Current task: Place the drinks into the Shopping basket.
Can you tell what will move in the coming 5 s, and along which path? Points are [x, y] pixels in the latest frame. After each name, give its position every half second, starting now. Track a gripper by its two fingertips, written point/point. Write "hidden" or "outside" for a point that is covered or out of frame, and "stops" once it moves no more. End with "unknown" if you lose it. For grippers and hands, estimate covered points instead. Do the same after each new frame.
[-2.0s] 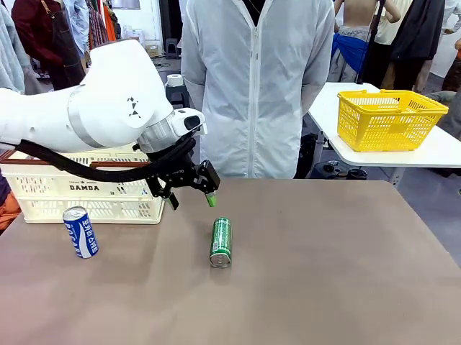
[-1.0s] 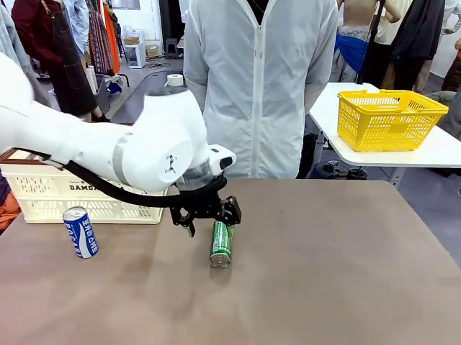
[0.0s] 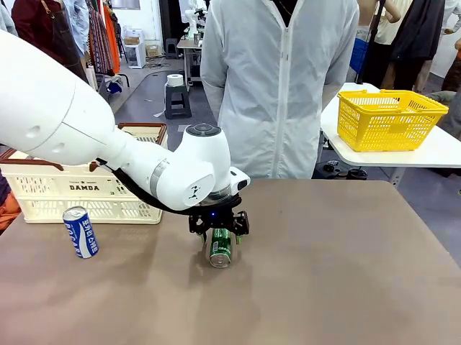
green drink can: [221, 242] [221, 243] [220, 239] [213, 227] [200, 211] [193, 190] [149, 117] [135, 123] [122, 130] [120, 141] [127, 156]
robot's left gripper: [238, 241]/[207, 239] [234, 239]/[212, 237] [232, 238]/[214, 237] [232, 212]/[210, 209] [221, 208]/[196, 203] [219, 195]/[194, 192] [156, 98]/[134, 104] [129, 124]/[110, 126] [130, 131]/[111, 133] [137, 138]/[120, 140] [142, 162]/[126, 164]

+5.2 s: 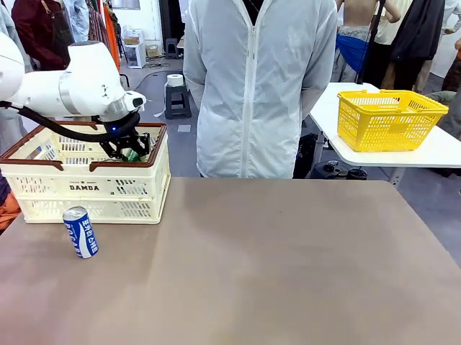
robot's left gripper: [143, 164]/[127, 165] [144, 168]/[127, 169] [149, 160]/[122, 161] [147, 151]/[119, 152] [118, 114]/[89, 124] [15, 132]/[19, 152] outside outside outside outside [44, 189]/[24, 201]

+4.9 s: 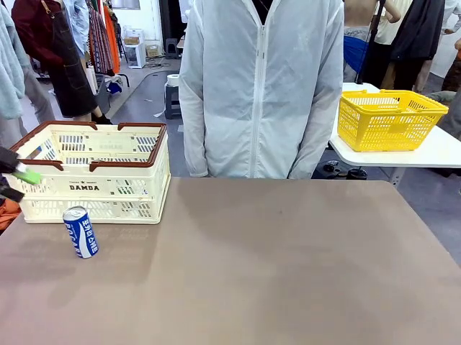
blue and white drink can: [81, 232] [81, 232] [81, 232] [81, 232] [81, 232] [81, 232] [81, 232] [78, 227] [57, 190] [31, 128] [34, 120]
robot's left gripper: [31, 176]/[20, 193] [72, 196]/[40, 197] [84, 217]/[49, 217] [87, 223]/[53, 222] [91, 219]/[59, 218] [91, 225]/[58, 224] [91, 227]/[68, 226] [89, 227]/[69, 226] [62, 188]/[42, 186] [35, 113]/[14, 113] [56, 87]/[35, 88]

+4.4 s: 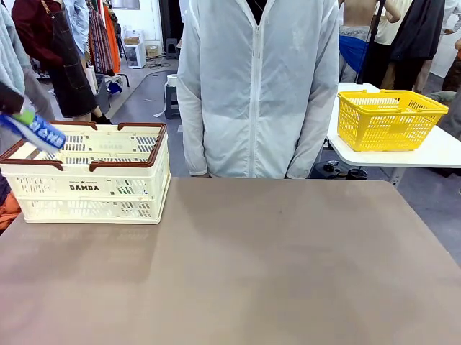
blue and white drink can: [31, 129] [33, 121] [36, 113] [51, 134] [55, 141] [60, 154] [66, 169] hidden hidden hidden hidden
cream shopping basket with brown handles: [86, 172] [86, 172] [86, 172] [86, 172] [86, 172] [86, 172] [86, 172] [86, 172] [86, 172] [85, 174] [77, 187]
robot's left gripper: [31, 123]/[10, 123] [58, 91]/[38, 92] [44, 102]/[22, 99] [62, 131]/[42, 129] [64, 135]/[45, 134] [67, 149]/[49, 147] [74, 165]/[57, 163] [77, 166]/[56, 163] [78, 161]/[51, 157] [69, 163]/[44, 162] outside

